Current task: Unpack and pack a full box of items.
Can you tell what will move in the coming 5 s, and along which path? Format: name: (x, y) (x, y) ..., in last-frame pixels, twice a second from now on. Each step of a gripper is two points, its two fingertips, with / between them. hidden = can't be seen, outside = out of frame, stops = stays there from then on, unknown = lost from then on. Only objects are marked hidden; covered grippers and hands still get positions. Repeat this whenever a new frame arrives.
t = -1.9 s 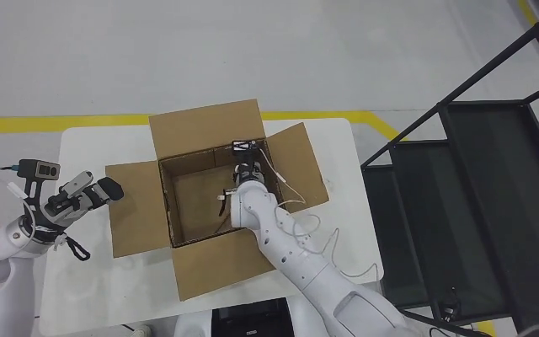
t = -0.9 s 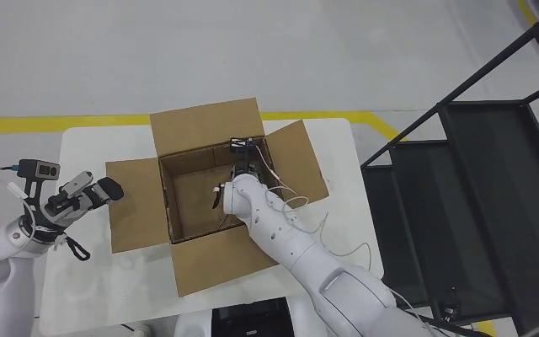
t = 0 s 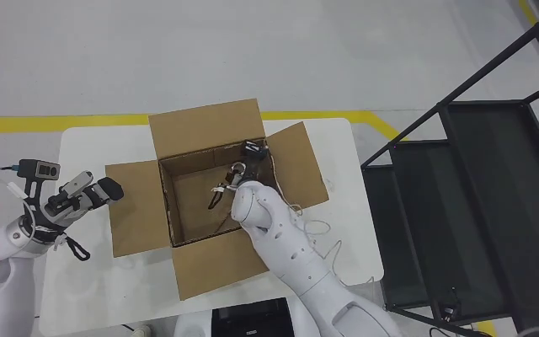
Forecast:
robot's right gripper: (226, 169)/(251, 178) (214, 163)/(251, 185) (215, 161)/(250, 185) (215, 162)/(250, 186) (227, 161)/(253, 182) (232, 166)/(252, 182) (235, 165)/(251, 178) (237, 166)/(250, 177) (238, 169)/(245, 174) (238, 170)/(238, 170) (235, 164)/(249, 176)

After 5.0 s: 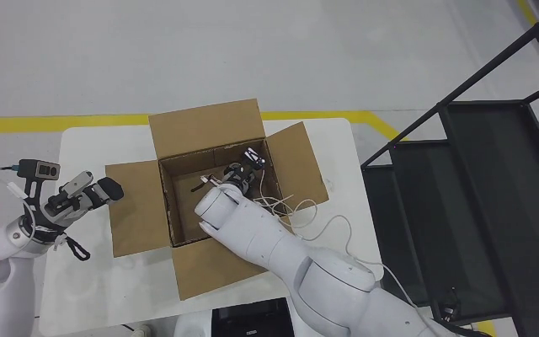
small white tape roll: (238, 168) (238, 168) (238, 168) hidden hidden hidden (236, 167) (227, 172) (221, 175) hidden hidden
robot's right gripper: (235, 164)/(249, 176) (233, 166)/(248, 178) (232, 164)/(248, 177) (234, 166)/(249, 178) (238, 169)/(246, 175) (234, 165)/(234, 166) (223, 160)/(223, 160) (226, 165)/(227, 165) (229, 170)/(229, 170) (224, 174)/(237, 169) (210, 183)/(253, 164)

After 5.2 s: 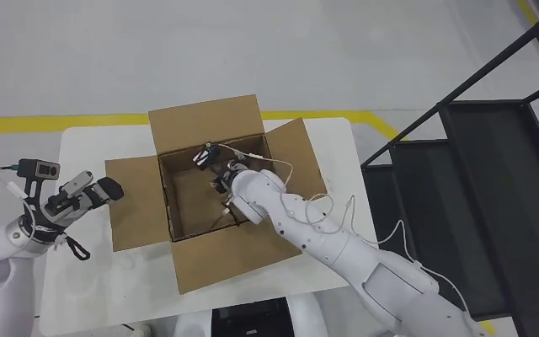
robot's right gripper: (209, 187)/(242, 154) (217, 201)/(231, 159) (216, 198)/(232, 157) (217, 203)/(231, 162) (212, 201)/(227, 168) (214, 189)/(233, 162) (218, 180)/(231, 164) (227, 181)/(238, 161) (231, 176)/(237, 158) (233, 180)/(237, 162) (233, 179)/(236, 163)

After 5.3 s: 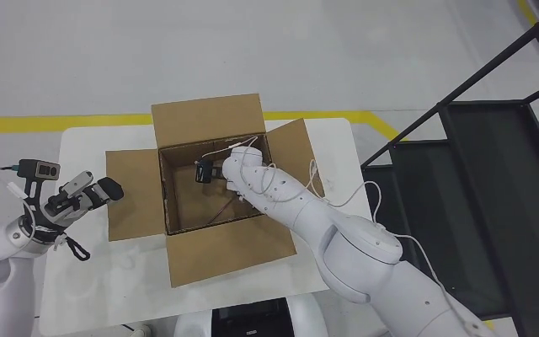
robot's right gripper: (235, 179)/(237, 163) (235, 172)/(235, 172) (232, 175)/(232, 174) (222, 177)/(222, 176) (221, 183)/(222, 166) (220, 188)/(222, 171) (220, 182)/(224, 168) (221, 183)/(225, 169) (222, 181)/(225, 170) (221, 175)/(221, 175) (217, 168)/(218, 168)

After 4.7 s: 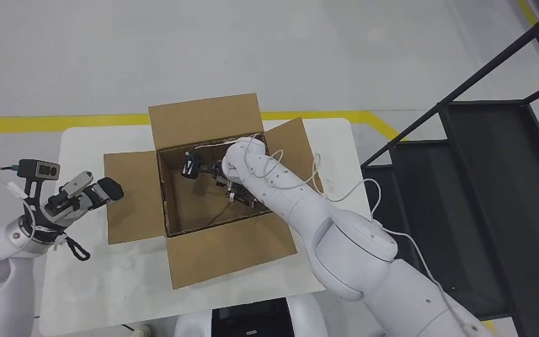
robot's right gripper: (217, 176)/(217, 175) (219, 167)/(219, 167) (213, 178)/(213, 177) (218, 179)/(225, 169) (209, 187)/(235, 156) (210, 188)/(235, 156) (211, 191)/(232, 155) (212, 197)/(231, 160) (208, 199)/(222, 159) (214, 202)/(221, 161) (213, 211)/(218, 170)

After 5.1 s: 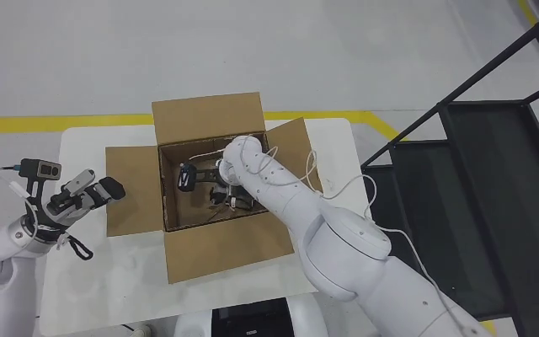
open cardboard box: (218, 181) (218, 181) (218, 181) (218, 181) (218, 181) (218, 181) (218, 181) (218, 181) (219, 183) (219, 190) (220, 197)
small metal fitting: (258, 201) (258, 201) (258, 201) (258, 201) (258, 201) (258, 201) (258, 201) (258, 201) hidden hidden (259, 217)
robot's left gripper: (124, 182)/(88, 174) (102, 178)/(55, 173) (98, 178)/(49, 173) (98, 178)/(49, 173) (89, 180)/(43, 176) (74, 178)/(27, 171) stops
robot's right gripper: (210, 211)/(216, 170) (202, 209)/(206, 167) (200, 208)/(203, 167) (204, 207)/(207, 165) (207, 196)/(209, 154) (214, 207)/(208, 159) (242, 205)/(239, 155) (236, 204)/(234, 154) (232, 218)/(225, 172) (231, 238)/(216, 191) (219, 218)/(215, 173)

